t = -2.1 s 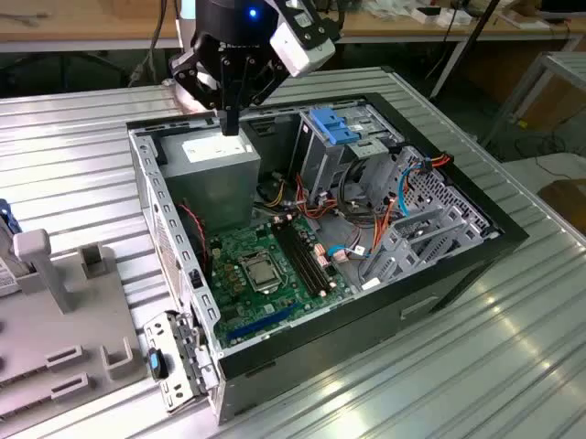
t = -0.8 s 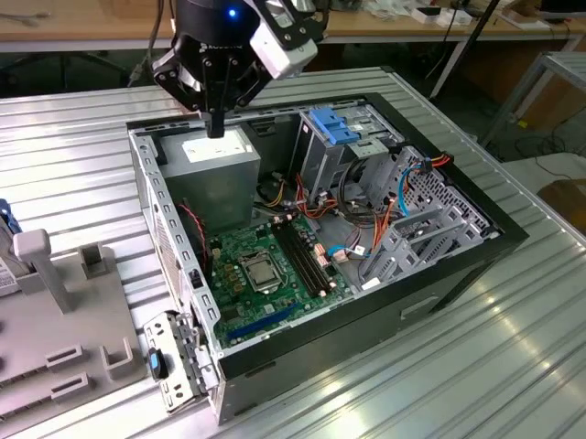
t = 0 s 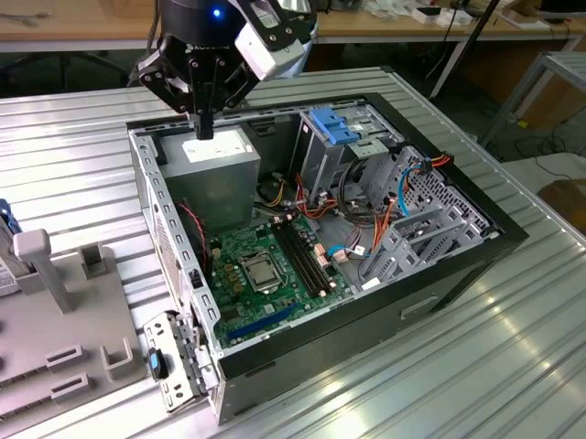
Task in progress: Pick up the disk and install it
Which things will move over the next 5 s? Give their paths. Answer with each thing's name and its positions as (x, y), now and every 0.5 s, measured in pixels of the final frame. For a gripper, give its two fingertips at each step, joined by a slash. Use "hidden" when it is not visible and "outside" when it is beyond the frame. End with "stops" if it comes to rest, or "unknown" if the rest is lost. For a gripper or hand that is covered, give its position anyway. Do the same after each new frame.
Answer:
gripper: (203, 136)/(202, 136) (197, 137)/(197, 137) (191, 138)/(190, 138) (185, 138)/(185, 139) (179, 139)/(179, 139) (172, 140)/(172, 141) (165, 142)/(164, 142) (159, 142)/(159, 142) (154, 143)/(153, 143) (146, 144)/(146, 144) (139, 145)/(138, 146)

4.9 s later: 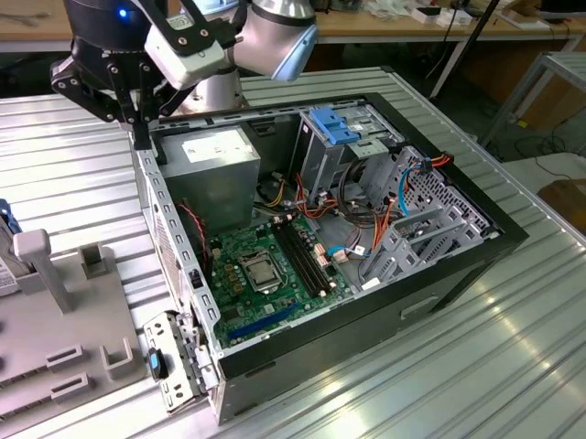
gripper: (140, 145)/(140, 145) (134, 146)/(133, 146) (126, 147)/(126, 147) (114, 149)/(113, 149) (106, 151)/(105, 151) (97, 152)/(97, 152) (87, 153)/(86, 154) (74, 155)/(73, 155) (56, 157)/(55, 157) (35, 157)/(35, 157) (19, 157)/(19, 157)

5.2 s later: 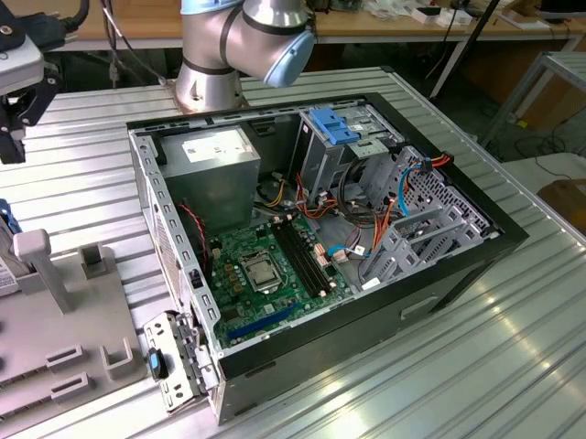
gripper: (9, 158)/(9, 158) outside outside outside outside outside outside outside stops

